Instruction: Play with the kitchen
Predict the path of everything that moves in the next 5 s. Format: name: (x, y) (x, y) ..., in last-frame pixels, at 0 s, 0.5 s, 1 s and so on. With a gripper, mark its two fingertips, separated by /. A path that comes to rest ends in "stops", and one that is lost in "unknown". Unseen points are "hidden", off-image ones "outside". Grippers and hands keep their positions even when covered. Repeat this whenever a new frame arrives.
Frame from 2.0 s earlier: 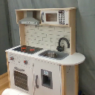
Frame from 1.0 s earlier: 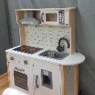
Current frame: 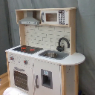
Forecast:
white robot gripper: (1, 80)/(1, 85) (1, 80)/(1, 86) (2, 82)/(1, 88) (2, 82)/(2, 89) (1, 76)/(4, 87) (4, 75)/(6, 86) (8, 74)/(9, 85) (11, 72)/(11, 82) (12, 72)/(13, 81) (14, 72)/(14, 81) (16, 71)/(16, 81)

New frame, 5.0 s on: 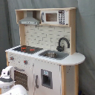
white toy oven door with window: (21, 80) (21, 80) (21, 80) (21, 80) (20, 81) (19, 81) (18, 82) (18, 82) (17, 82) (16, 83) (15, 83)
white robot gripper: (16, 71)/(16, 81) (20, 69)/(19, 80) (23, 67)/(23, 77) (22, 67)/(23, 75) (21, 69)/(21, 73) (19, 70)/(19, 72) (18, 71)/(18, 73) (17, 71)/(17, 73) (16, 72)/(16, 74) (15, 72)/(15, 74) (13, 72)/(13, 74)

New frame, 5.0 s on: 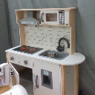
white toy oven door with window: (15, 83) (14, 83) (14, 83) (14, 83) (15, 83) (16, 83) (17, 82) stops
white robot gripper: (13, 72)/(13, 74) (12, 72)/(12, 74) (12, 73)/(12, 75) (12, 72)/(12, 79) (12, 70)/(12, 80) (8, 64)/(10, 75) (5, 58)/(7, 69) (6, 56)/(8, 67) (6, 53)/(8, 65) (7, 51)/(9, 62) (8, 47)/(10, 59)

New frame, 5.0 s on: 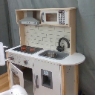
white robot gripper: (8, 47)/(10, 59) (10, 45)/(12, 56) (11, 45)/(12, 56) (12, 47)/(13, 56) (12, 49)/(13, 58) (13, 51)/(14, 59) (14, 53)/(15, 59) (15, 54)/(16, 61) (16, 56)/(18, 62) (17, 58)/(20, 63) (18, 59)/(21, 66)

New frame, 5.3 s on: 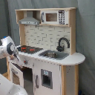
white toy oven door with window: (17, 82) (17, 82) (17, 82) (17, 82) (17, 82) (17, 82) (17, 82) (16, 82) (13, 83) (11, 83) (10, 83)
white robot gripper: (18, 61)/(22, 67) (18, 62)/(23, 69) (19, 64)/(24, 70) (19, 66)/(25, 71) (19, 67)/(25, 72) (18, 67)/(25, 71) (18, 68)/(24, 73) (16, 69)/(22, 75) (14, 69)/(18, 76) (12, 70)/(14, 77) (11, 70)/(12, 77)

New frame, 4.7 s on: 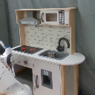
white toy oven door with window: (10, 83) (9, 83) (8, 83) stops
white robot gripper: (11, 70)/(13, 77) (11, 70)/(11, 77) (10, 70)/(8, 77) (12, 70)/(10, 77) (13, 71)/(11, 78) (14, 68)/(12, 75) (14, 66)/(12, 73) (15, 64)/(13, 71) (15, 62)/(14, 69) (16, 60)/(14, 67) (15, 58)/(13, 65)

